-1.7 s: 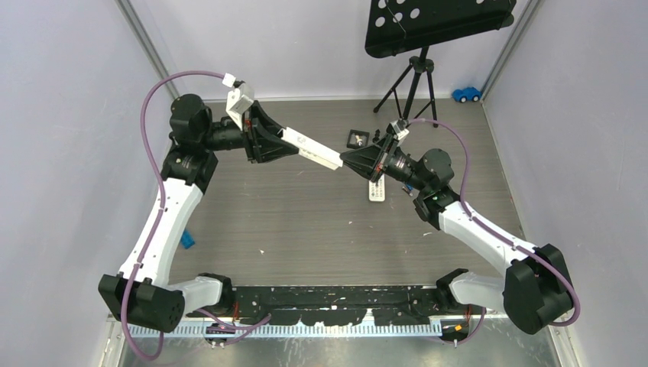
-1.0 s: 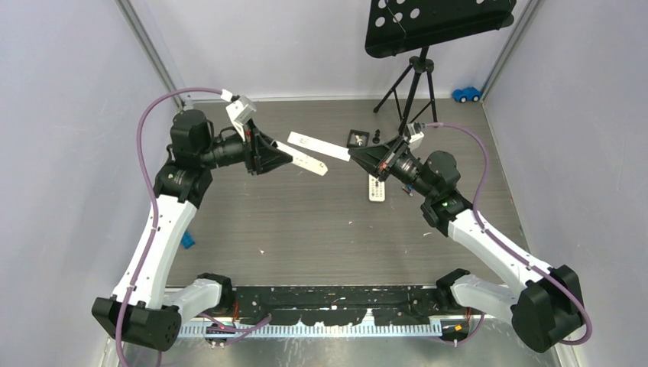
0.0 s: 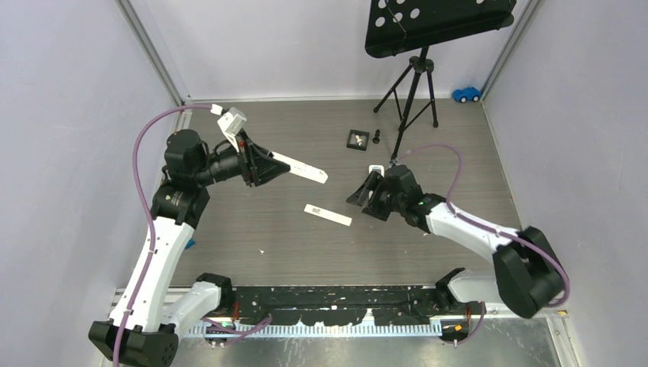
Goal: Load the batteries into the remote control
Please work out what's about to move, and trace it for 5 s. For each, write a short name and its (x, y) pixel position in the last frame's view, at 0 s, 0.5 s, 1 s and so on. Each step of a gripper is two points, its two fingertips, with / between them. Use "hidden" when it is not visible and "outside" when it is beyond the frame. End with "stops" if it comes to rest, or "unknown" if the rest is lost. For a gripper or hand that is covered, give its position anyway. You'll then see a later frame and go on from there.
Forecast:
long white remote control: (299, 167) (303, 182) (302, 188) (303, 172) (305, 157) (299, 149) (300, 152) (299, 163) (304, 174) stops
robot's left gripper: (285, 159)/(289, 164) (292, 172)/(294, 178) (292, 180)/(292, 187) (287, 157)/(296, 173) (289, 147)/(298, 138) (299, 146)/(303, 139) (297, 144)/(301, 138) (296, 151)/(299, 149) (306, 158)/(308, 158) (308, 164)/(310, 165) (309, 163)/(310, 164)
robot's right gripper: (348, 200)/(363, 210) (332, 193)/(340, 184) (315, 212)/(316, 201) (315, 198)/(318, 191) (315, 178)/(323, 172) (307, 174)/(315, 168) (308, 179)/(316, 174) (317, 182)/(339, 172) (401, 179)/(418, 186) (401, 183)/(416, 187) (403, 183)/(412, 186)

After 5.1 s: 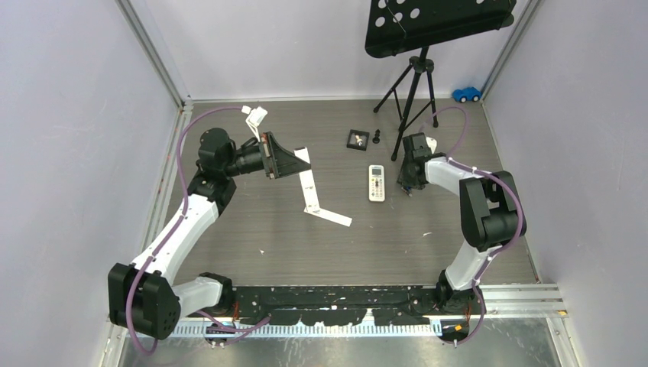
long white remote control: (307, 178) (307, 178) (308, 179) (312, 183) (318, 189) (324, 196) (324, 197) (324, 197) (324, 194) (325, 188) (326, 178)
blue battery: (404, 188) (402, 188) (401, 187) hidden (354, 184) (336, 202) hidden (330, 208) hidden (333, 198) (333, 186)
robot's left gripper: (309, 163)/(310, 164) (309, 163)/(310, 164) (309, 164)/(310, 165) (312, 170)/(314, 170) (320, 182)/(322, 181) (323, 184)/(325, 182) (323, 185)/(325, 182) (323, 185)/(325, 182) (323, 185)/(325, 182) (323, 178)/(325, 175) (321, 165)/(321, 160)
robot's right gripper: (403, 183)/(411, 185) (400, 187)/(406, 189) (403, 184)/(404, 184) (392, 168)/(392, 168) (347, 188)/(347, 188) (337, 203)/(338, 203) (335, 211)/(335, 211) (333, 213)/(335, 213) (328, 210)/(338, 209) (334, 199)/(351, 201) (341, 180)/(351, 187)

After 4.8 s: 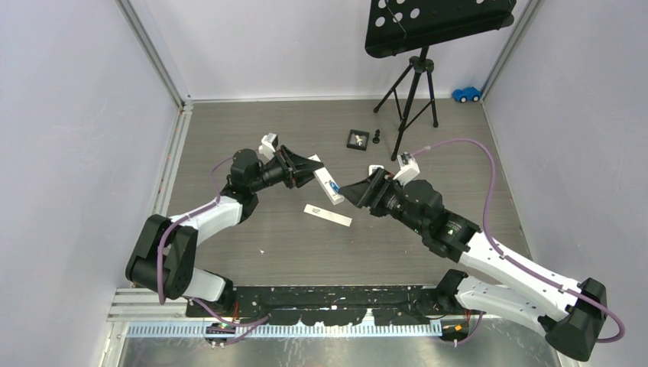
long white remote control: (326, 179) (325, 177) (324, 174) (323, 173) (322, 173) (318, 178) (314, 182) stops
blue battery: (333, 188) (332, 184) (331, 180) (331, 182) (330, 185) (325, 194) (320, 201) stops
robot's right gripper: (341, 190)/(354, 195) (336, 177)/(344, 186) (333, 176)/(339, 184) (330, 176)/(333, 180) (327, 175)/(334, 184) (335, 182)/(343, 184) (386, 169)/(403, 179) (397, 192)/(409, 202) (398, 192)/(408, 202) (400, 188)/(411, 200) (401, 184)/(408, 190)

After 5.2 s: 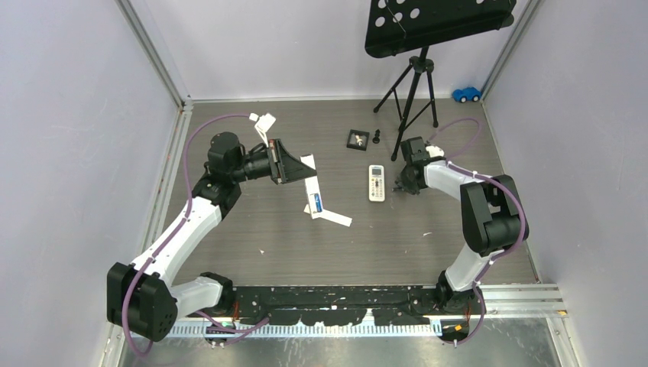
long white remote control: (312, 185) (312, 185) (312, 185) (313, 185) (317, 186) (321, 187) (323, 185) (324, 184) (324, 183) (324, 181) (318, 170)
blue battery: (318, 203) (318, 203) (318, 203) (319, 203) (323, 202) (328, 201) (329, 198) (330, 197) hidden (331, 193) (326, 181)
black battery: (399, 190) (399, 192) (398, 193) (391, 191) (373, 186) (350, 182) (332, 188) (326, 195) (326, 196) (327, 194) (323, 183)
robot's left gripper: (313, 170)/(315, 171) (313, 170)/(315, 171) (313, 170)/(315, 171) (313, 170)/(315, 171) (315, 173)/(317, 172) (321, 173)/(323, 171) (323, 171)/(324, 168) (324, 170)/(325, 167) (324, 171)/(325, 168) (324, 169)/(325, 167) (312, 156)/(313, 154)
robot's right gripper: (401, 186)/(406, 189) (402, 188)/(409, 192) (400, 191)/(407, 195) (398, 189)/(400, 190) (388, 176)/(390, 176) (351, 167)/(353, 167) (326, 173)/(328, 172) (323, 179)/(325, 178) (322, 183)/(328, 180) (325, 178)/(345, 176) (334, 179)/(349, 191)

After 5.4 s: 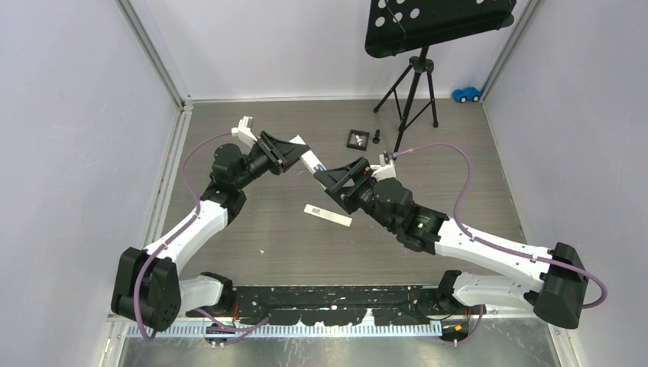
long white remote control: (311, 160) (313, 163) (315, 168) (314, 165) (314, 172) (310, 182) (307, 184) (306, 181) (294, 189) (283, 197) (292, 201)
white battery cover: (328, 215) (328, 215) (328, 215) (328, 215) (328, 215) (328, 215) (328, 215) (328, 215) (328, 215) (329, 214) (342, 207)
blue battery: (321, 169) hidden (325, 181) hidden (323, 188) (317, 198) (313, 201) (313, 198) (303, 200) (293, 205) (301, 209)
black battery: (318, 171) hidden (322, 183) (320, 180) (319, 187) (313, 199) (309, 202) (309, 199) (299, 202) (290, 207) (299, 211)
robot's left gripper: (307, 151)/(309, 147) (310, 153)/(311, 150) (312, 155)/(313, 152) (310, 152)/(310, 149) (312, 159)/(313, 156) (312, 165)/(313, 165) (310, 169)/(311, 171) (309, 168)/(310, 169) (288, 169)/(292, 167) (268, 185)/(271, 181) (281, 188)/(284, 185)
robot's right gripper: (317, 173)/(327, 188) (315, 167)/(322, 184) (316, 169)/(320, 182) (314, 170)/(316, 177) (318, 172)/(324, 184) (317, 200)/(329, 194) (311, 207)/(321, 199) (310, 206)/(320, 198) (324, 205)/(341, 197) (328, 220)/(345, 209) (338, 212)/(347, 208)

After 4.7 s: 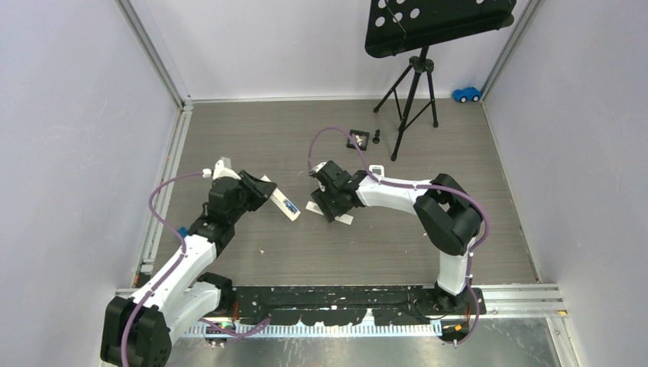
long white remote control: (280, 199) (298, 203) (312, 206) (314, 205) (316, 207) (323, 223) stops
white battery cover: (329, 213) (349, 204) (356, 206) stops
blue battery: (291, 207) (308, 211) (321, 215) hidden hidden hidden hidden (338, 227) stops
black battery: (289, 209) (306, 213) (318, 217) hidden hidden hidden hidden (337, 230) stops
robot's left gripper: (270, 188)/(274, 184) (291, 191)/(294, 188) (304, 194)/(307, 191) (307, 192)/(309, 189) (295, 202)/(309, 187) (261, 215)/(277, 197) (254, 208)/(275, 193) (253, 206)/(275, 192) (262, 207)/(282, 196) (270, 205)/(288, 195) (280, 198)/(295, 188)
robot's right gripper: (329, 217)/(342, 208) (351, 211)/(359, 209) (330, 213)/(349, 206) (314, 217)/(329, 209) (319, 217)/(325, 213) (336, 234)/(340, 227) (332, 241)/(342, 222) (338, 194)/(357, 184) (344, 198)/(360, 191) (346, 202)/(358, 196) (348, 202)/(356, 199)

